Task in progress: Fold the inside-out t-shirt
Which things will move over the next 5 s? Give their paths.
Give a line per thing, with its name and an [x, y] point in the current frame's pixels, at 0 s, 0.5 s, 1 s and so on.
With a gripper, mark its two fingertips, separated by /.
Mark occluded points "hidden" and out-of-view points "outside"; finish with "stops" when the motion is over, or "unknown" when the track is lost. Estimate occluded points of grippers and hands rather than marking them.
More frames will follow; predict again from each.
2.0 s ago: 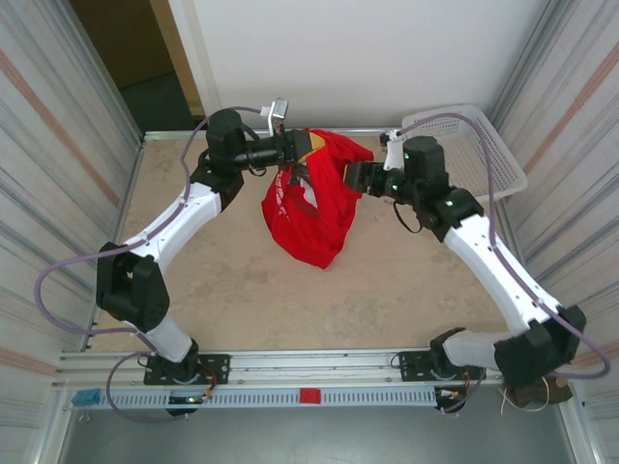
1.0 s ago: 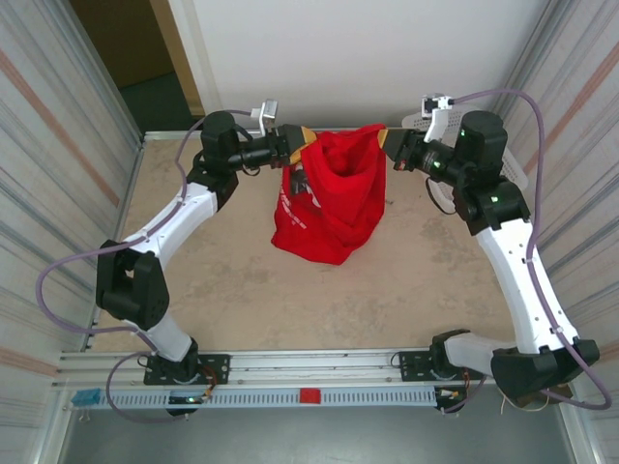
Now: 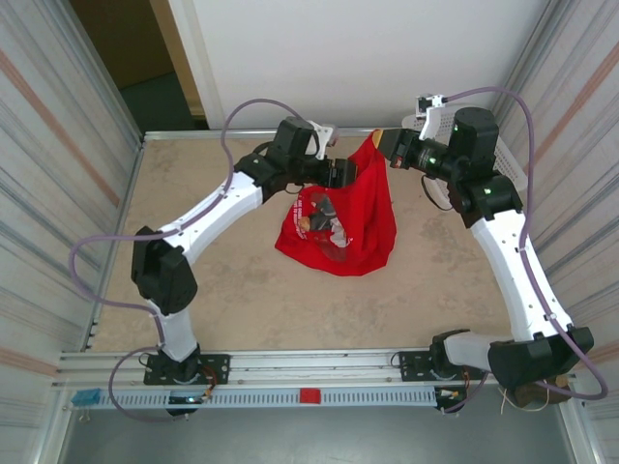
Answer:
red t-shirt: [343, 218] [326, 205] [309, 192] [298, 178] [306, 168] [325, 137] [334, 128] [288, 208] [281, 248] [287, 254] [287, 254]
robot's left gripper: [334, 169]/[354, 173] [329, 126]/[329, 126] [272, 56]/[272, 56] [283, 67]/[283, 67] [301, 71]/[301, 71] [258, 21]/[258, 21] [258, 61]/[258, 61] [297, 72]/[302, 70] [291, 199]/[311, 195] [322, 239]/[343, 244] [328, 247]/[349, 253]
robot's right gripper: [377, 135]/[377, 135] [406, 120]/[406, 120] [441, 78]/[441, 78] [426, 85]/[427, 85] [299, 209]/[325, 203] [386, 49]/[386, 49] [340, 152]/[341, 152] [346, 186]/[346, 186] [361, 230]/[361, 230] [376, 252]/[376, 252] [379, 254]/[379, 254]

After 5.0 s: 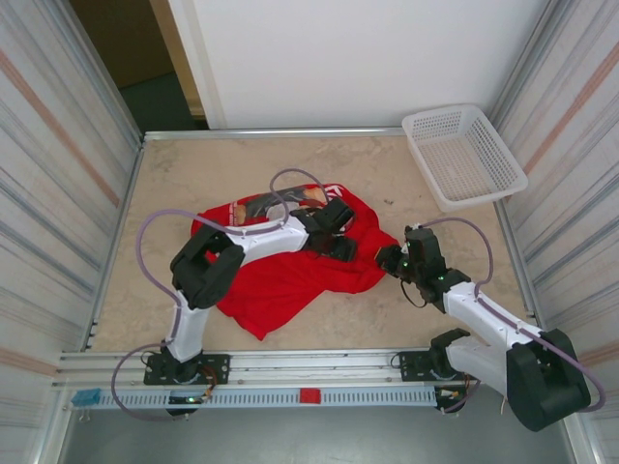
robot's left gripper: [328, 247]/[349, 253] [337, 245]/[337, 245] [332, 208]/[345, 212] [337, 239]/[353, 252] [340, 249]/[355, 263] [349, 253]/[349, 253] [348, 209]/[348, 209] [343, 209]/[343, 209] [334, 197]/[334, 197] [335, 198]/[335, 198] [311, 182]/[322, 183]
robot's right gripper: [379, 254]/[379, 254] [381, 249]/[385, 252] [384, 250]/[403, 261] [390, 252]/[393, 254] [391, 262]/[394, 264] [391, 261]/[396, 264] [387, 233]/[406, 245] [347, 228]/[369, 237] [381, 241]/[401, 254] [346, 215]/[364, 217] [345, 212]/[345, 212]

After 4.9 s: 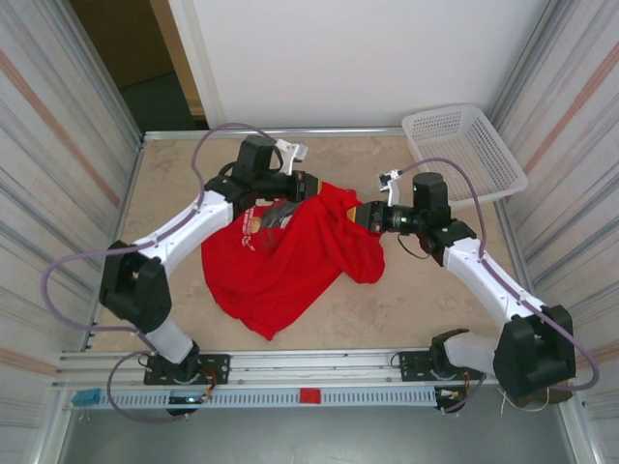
robot's left gripper: [320, 186]/[321, 187] [290, 201]/[306, 202] [337, 223]/[346, 226] [346, 189]/[346, 190] [350, 182]/[350, 182] [334, 185]/[350, 191] [332, 208]/[348, 210] [358, 206]/[358, 206] [343, 191]/[346, 193] [351, 254]/[351, 254] [361, 288]/[368, 296]
robot's right gripper: [348, 213]/[348, 213] [349, 204]/[349, 204] [349, 204]/[349, 204] [369, 193]/[379, 200] [344, 212]/[362, 212] [366, 215]/[366, 215] [363, 222]/[363, 222] [363, 222]/[363, 222] [363, 230]/[363, 230] [367, 233]/[382, 236] [401, 238]/[426, 251]

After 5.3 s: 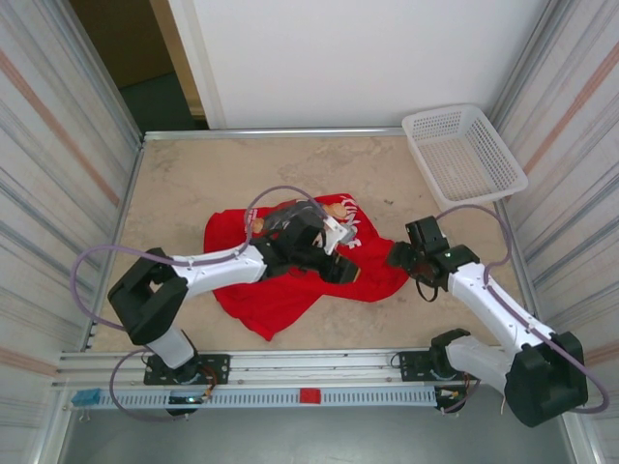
robot's left gripper: [349, 266]/[359, 274] [344, 254]/[355, 260] [337, 236]/[350, 242] [343, 229]/[358, 238] [357, 230]/[364, 234] [361, 218]/[361, 218] [364, 185]/[364, 185] [362, 181]/[362, 181] [351, 162]/[351, 162] [354, 162]/[354, 162] [326, 156]/[331, 144]
robot's right gripper: [395, 258]/[419, 270] [387, 264]/[403, 275] [383, 223]/[383, 223] [376, 206]/[376, 206] [376, 207]/[376, 207] [371, 205]/[380, 212] [379, 207]/[394, 211] [366, 211]/[370, 211] [384, 218]/[395, 221] [355, 199]/[368, 198] [361, 199]/[361, 199]

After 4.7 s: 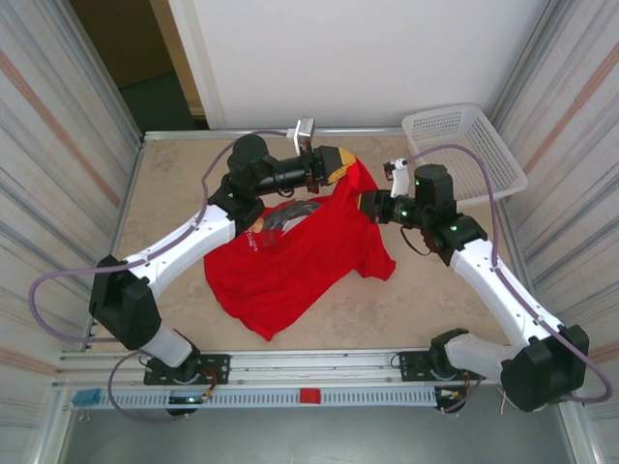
red t-shirt: [293, 249] [293, 251] [293, 253] [293, 254] [293, 254] [293, 252] [293, 253] [293, 253] [297, 248] [312, 235] [320, 239]
robot's left gripper: [353, 162]/[353, 160] [314, 175]/[322, 166] [315, 195]/[331, 196] [322, 192]/[337, 193] [334, 188]/[334, 188] [323, 167]/[323, 167] [329, 174]/[329, 174] [338, 180]/[338, 180] [319, 176]/[319, 176] [305, 158]/[305, 158] [287, 118]/[287, 118]
robot's right gripper: [357, 198]/[357, 198] [359, 202]/[359, 202] [359, 203]/[359, 203] [359, 204]/[359, 204] [359, 209]/[359, 209] [367, 215]/[382, 216] [356, 195]/[373, 195] [351, 196]/[353, 196] [377, 173]/[377, 173] [408, 170]/[408, 170] [414, 104]/[414, 104]

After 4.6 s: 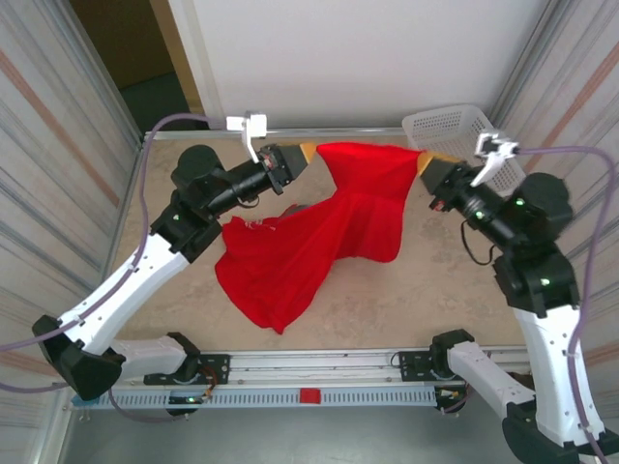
red t-shirt: [315, 233] [321, 241] [326, 249] [331, 255] [332, 251] [332, 234] [321, 238] [320, 238] [319, 237] [311, 234] [309, 235]
robot's left gripper: [313, 146]/[313, 146] [276, 123]/[276, 123] [261, 157]/[275, 151] [323, 266]/[347, 275] [337, 293]/[347, 297] [258, 203]/[259, 203] [239, 181]/[258, 174] [323, 238]/[347, 248] [347, 253]/[359, 260] [339, 225]/[340, 225] [342, 238]/[342, 238]
robot's right gripper: [425, 155]/[425, 155] [370, 105]/[370, 105] [296, 110]/[315, 113] [373, 206]/[402, 215] [383, 240]/[388, 241] [400, 198]/[400, 198] [392, 197]/[413, 207] [395, 244]/[417, 255] [401, 239]/[422, 252] [363, 246]/[382, 256] [346, 235]/[368, 244]

